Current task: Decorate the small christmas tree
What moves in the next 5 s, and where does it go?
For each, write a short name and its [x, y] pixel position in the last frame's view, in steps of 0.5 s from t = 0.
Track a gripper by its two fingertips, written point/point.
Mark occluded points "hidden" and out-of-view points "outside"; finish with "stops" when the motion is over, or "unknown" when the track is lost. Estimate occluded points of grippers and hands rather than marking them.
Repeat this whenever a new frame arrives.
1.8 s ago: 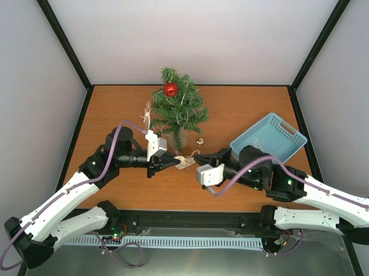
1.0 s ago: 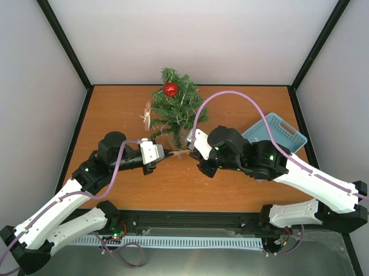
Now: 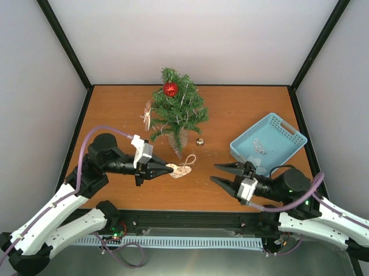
wooden heart ornament: [179, 170] [181, 172] [182, 174] [183, 163] [183, 137] [182, 131] [178, 135] [176, 138] [184, 130] [210, 109] [212, 117]
robot's left gripper: [173, 168]/[173, 169] [173, 178]/[173, 179] [176, 178]/[176, 178] [178, 163]/[178, 163] [180, 134]/[180, 135] [181, 133]/[181, 133] [174, 136]/[174, 136] [173, 138]/[173, 138] [171, 134]/[171, 143] [159, 130]/[169, 145] [142, 133]/[161, 147]
robot's right gripper: [211, 176]/[215, 165] [201, 167]/[203, 161] [197, 169]/[198, 163] [205, 164]/[210, 152] [209, 154]/[231, 130] [211, 142]/[225, 132] [191, 144]/[197, 138] [184, 143]/[186, 141] [193, 131]/[193, 130] [220, 110]/[221, 109] [220, 121]/[220, 120]

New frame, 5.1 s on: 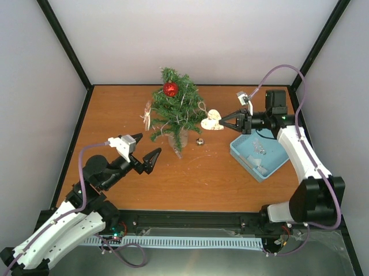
wooden heart ornament: [212, 120] [212, 116] [210, 116] [209, 117] [208, 115] [207, 113] [207, 114] [210, 115] [216, 113] [212, 113] [205, 112]
robot's left gripper: [142, 134]/[161, 148] [138, 134]/[157, 149] [137, 135]/[156, 150] [136, 135]/[156, 150] [134, 135]/[154, 150] [133, 135]/[153, 150] [137, 136]/[155, 150] [140, 138]/[154, 149] [153, 123]/[164, 132] [156, 120]/[170, 132] [156, 125]/[170, 137]
robot's right gripper: [219, 122]/[219, 122] [219, 116]/[219, 116] [217, 117]/[216, 117] [215, 117]/[215, 117] [214, 117]/[213, 117] [213, 114]/[213, 114] [213, 115]/[213, 116] [216, 116]/[216, 116] [221, 115]/[221, 115] [218, 115]/[218, 115] [212, 114]/[212, 113]

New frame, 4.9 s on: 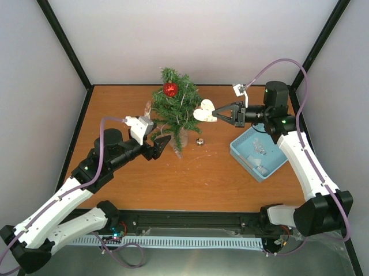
wooden heart ornament: [205, 112] [202, 111] [200, 106] [201, 115] stops
robot's left gripper: [156, 125]/[170, 136] [156, 126]/[171, 138] [156, 129]/[171, 140] [156, 129]/[169, 140] [167, 121]/[174, 127] [178, 106]/[182, 109] [187, 105]/[190, 108] [191, 105]/[191, 105] stops
robot's right gripper: [213, 114]/[213, 113] [208, 115]/[208, 115] [207, 108]/[207, 108] [207, 117]/[207, 117] [208, 121]/[208, 120] [207, 121]/[207, 121] [207, 118]/[207, 118] [207, 117]/[207, 117] [207, 117]/[207, 117] [207, 118]/[207, 118] [210, 117]/[210, 117]

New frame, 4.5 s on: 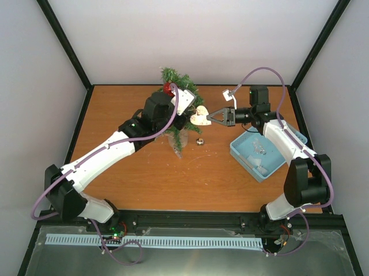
robot's left gripper: [190, 105]/[190, 105] [189, 105]/[189, 105] [189, 105]/[190, 105] [190, 105]/[192, 107] [185, 99]/[192, 106] [182, 112]/[189, 119] [179, 117]/[186, 123] stops
robot's right gripper: [207, 118]/[207, 118] [210, 117]/[210, 117] [211, 117]/[212, 116] [217, 113]/[225, 111] [223, 114]/[239, 111] [211, 124]/[218, 122] [195, 128]/[201, 125] [197, 125]/[200, 124] [195, 125]/[199, 123] [192, 124]/[194, 123] [193, 123]/[196, 123]

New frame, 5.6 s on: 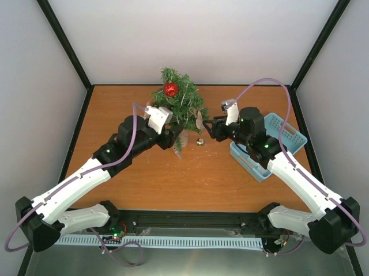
robot's left gripper: [171, 118]/[182, 127] [149, 128]/[169, 143] [143, 134]/[163, 149] [142, 134]/[162, 150] [142, 134]/[162, 150] [139, 134]/[160, 148] [133, 132]/[156, 144] [140, 136]/[158, 145] [139, 135]/[157, 145] [138, 135]/[156, 147] [139, 136]/[158, 148]
robot's right gripper: [203, 123]/[214, 119] [239, 120]/[262, 117] [265, 140]/[272, 140] [251, 153]/[257, 153] [247, 154]/[254, 155] [250, 156]/[251, 156] [259, 143]/[259, 143] [259, 116]/[259, 116] [261, 126]/[263, 126] [257, 140]/[257, 140] [252, 156]/[259, 153]

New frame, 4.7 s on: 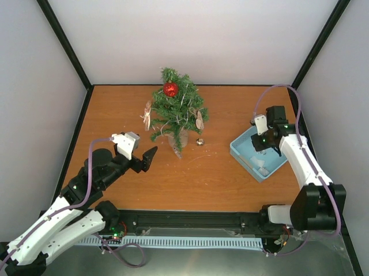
white ribbon bow: [259, 166] [260, 166] [262, 166] [262, 165] [262, 165] [268, 155] [241, 132] [213, 125] [188, 122] [193, 131] [190, 141]
robot's left gripper: [139, 136]/[157, 147] [139, 136]/[158, 149] [139, 136]/[157, 149] [139, 137]/[157, 150] [139, 137]/[157, 150] [140, 137]/[158, 150] [149, 136]/[162, 146] [171, 133]/[179, 143] [167, 125]/[178, 136] [159, 124]/[167, 131] [173, 129]/[177, 134]
robot's right gripper: [255, 143]/[258, 142] [251, 159]/[258, 155] [256, 160]/[262, 157] [256, 154]/[265, 151] [253, 160]/[260, 157] [260, 148]/[261, 148] [238, 117]/[238, 117] [207, 121]/[207, 121] [187, 108]/[187, 108] [185, 139]/[185, 139] [180, 152]/[180, 152]

